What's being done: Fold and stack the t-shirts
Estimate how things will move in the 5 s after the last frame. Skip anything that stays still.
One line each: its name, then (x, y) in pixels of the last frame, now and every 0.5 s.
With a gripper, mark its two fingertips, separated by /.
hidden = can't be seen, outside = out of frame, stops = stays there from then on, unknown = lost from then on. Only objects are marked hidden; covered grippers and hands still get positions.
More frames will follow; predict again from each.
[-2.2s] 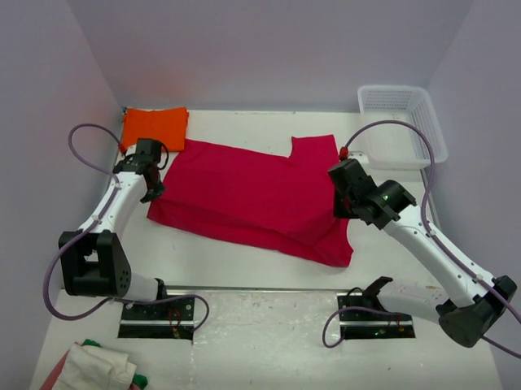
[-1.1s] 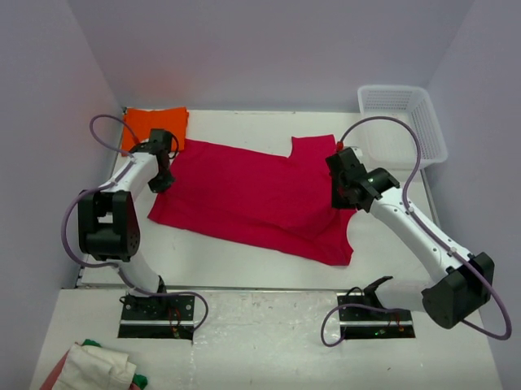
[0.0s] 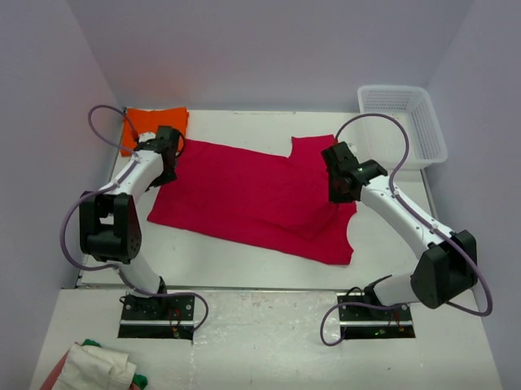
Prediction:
robot's left gripper: (144, 190)/(161, 184) (163, 190)/(178, 185) (171, 190)/(187, 185) (176, 192)/(192, 187) (176, 192)/(192, 187) (176, 192)/(193, 188) (176, 191)/(193, 187) (176, 192)/(193, 187) (176, 193)/(194, 189) (177, 198)/(194, 194) (198, 199)/(198, 199)
robot's right gripper: (339, 200)/(339, 200) (335, 196)/(335, 196) (310, 173)/(334, 174) (307, 231)/(316, 231) (304, 234)/(310, 233) (305, 234)/(311, 234) (308, 237)/(312, 237) (311, 235)/(311, 235) (308, 226)/(308, 226) (293, 176)/(320, 175) (309, 225)/(309, 225)

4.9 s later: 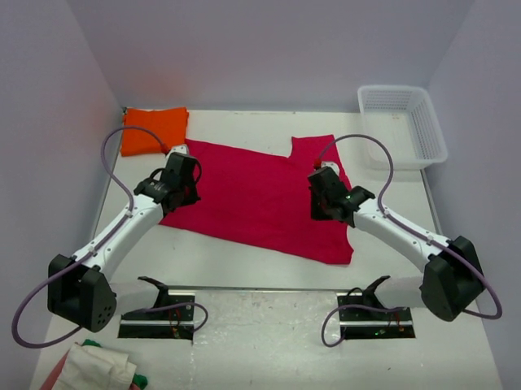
red t-shirt: (260, 199) (260, 199) (260, 199) (260, 199) (260, 199) (260, 200) (257, 204) (252, 217) (251, 227) (248, 232) (248, 232)
robot's left gripper: (191, 197)/(191, 197) (201, 202)/(201, 202) (199, 206)/(199, 206) (207, 184)/(207, 184) (206, 214)/(206, 214) (207, 220)/(207, 220) (204, 232)/(204, 232) (188, 256)/(188, 256) (174, 247)/(174, 247) (179, 225)/(179, 225) (203, 192)/(203, 192)
robot's right gripper: (314, 213)/(314, 213) (306, 234)/(306, 234) (303, 240)/(303, 240) (294, 225)/(294, 225) (292, 230)/(292, 230) (286, 229)/(286, 229) (280, 234)/(280, 234) (277, 253)/(277, 253) (273, 268)/(273, 268) (284, 257)/(284, 257) (308, 200)/(322, 202)

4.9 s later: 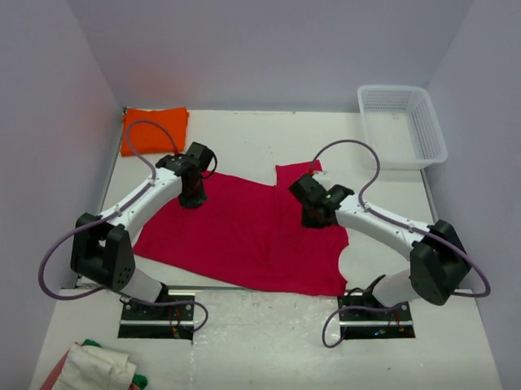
robot's left gripper: (195, 207)/(195, 207) (229, 179)/(229, 179) (263, 159)/(273, 158) (279, 170)/(289, 169) (285, 168)/(288, 168) (286, 171)/(286, 171) (292, 165)/(292, 165) (290, 191)/(290, 191) (273, 208)/(273, 208) (267, 219)/(267, 219) (258, 216)/(269, 216)
robot's right gripper: (310, 224)/(311, 224) (300, 181)/(318, 182) (307, 182)/(330, 184) (316, 191)/(340, 193) (321, 186)/(345, 190) (321, 172)/(341, 177) (315, 159)/(331, 164) (318, 173)/(335, 178) (313, 183)/(331, 187) (308, 195)/(321, 196) (301, 202)/(311, 203)

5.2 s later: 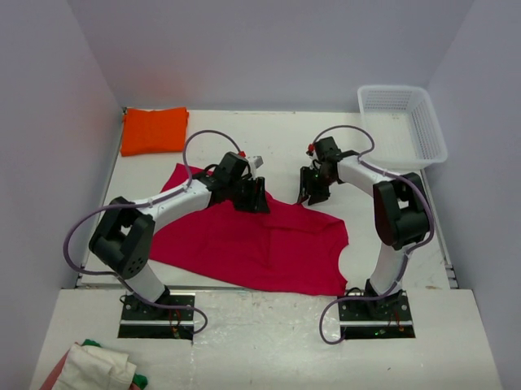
robot's left gripper: (258, 211)/(269, 212) (256, 213)/(267, 213) (252, 210)/(263, 210) (227, 192)/(241, 191) (224, 193)/(239, 192) (225, 193)/(240, 192) (226, 194)/(240, 192) (227, 194)/(241, 193) (227, 197)/(241, 195) (197, 172)/(215, 167) (181, 163)/(199, 157)
robot's right gripper: (299, 202)/(308, 203) (297, 201)/(304, 202) (300, 202)/(300, 202) (298, 196)/(298, 196) (291, 211)/(291, 211) (292, 219)/(298, 218) (290, 220)/(299, 220) (293, 223)/(301, 222) (297, 221)/(297, 221) (295, 207)/(295, 207) (294, 207)/(294, 207)

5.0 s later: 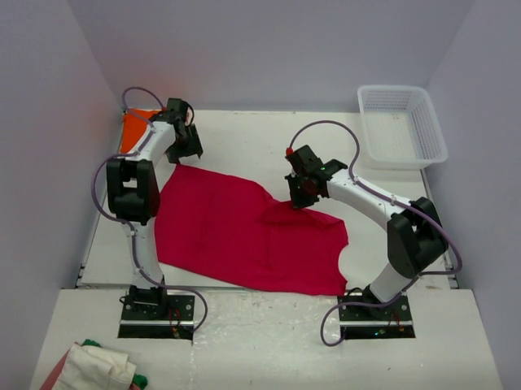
red t-shirt: (245, 236) (245, 236) (245, 236) (245, 236) (245, 236) (247, 233) (250, 229) (256, 214) (265, 196) (264, 198) (262, 202)
robot's left gripper: (181, 163)/(199, 157) (170, 165)/(187, 161) (170, 166)/(185, 161) (175, 168)/(186, 165) (181, 167)/(181, 167) (185, 173)/(185, 173) (175, 170)/(175, 170) (174, 152)/(174, 152) (181, 157)/(181, 157) (183, 164)/(183, 164) (179, 170)/(179, 170)
robot's right gripper: (294, 207)/(294, 207) (294, 211)/(294, 211) (295, 213)/(295, 213) (293, 213)/(293, 213) (295, 212)/(295, 212) (311, 197)/(311, 197) (332, 173)/(332, 173) (335, 145)/(335, 145) (338, 133)/(338, 133) (339, 148)/(339, 148) (342, 163)/(342, 163)

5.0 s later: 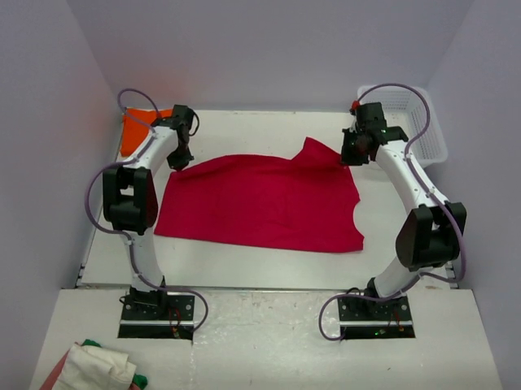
red t-shirt: (262, 202) (261, 208) (260, 213) (258, 216) (258, 216) (258, 216) (258, 216) (258, 216) (258, 216) (256, 214) (253, 216)
robot's left gripper: (179, 170)/(179, 170) (169, 176)/(169, 176) (164, 190)/(164, 190) (163, 199)/(163, 199) (148, 187)/(166, 177) (162, 189)/(180, 182) (199, 181)/(199, 181) (214, 195)/(214, 195) (199, 196)/(199, 196) (190, 201)/(190, 201) (198, 197)/(198, 197)
robot's right gripper: (342, 163)/(342, 163) (343, 174)/(343, 174) (343, 192)/(343, 192) (341, 208)/(341, 208) (338, 219)/(338, 219) (318, 217)/(340, 219) (331, 205)/(332, 205) (331, 204)/(331, 204) (324, 206)/(324, 206) (313, 183)/(313, 183) (314, 151)/(314, 151)

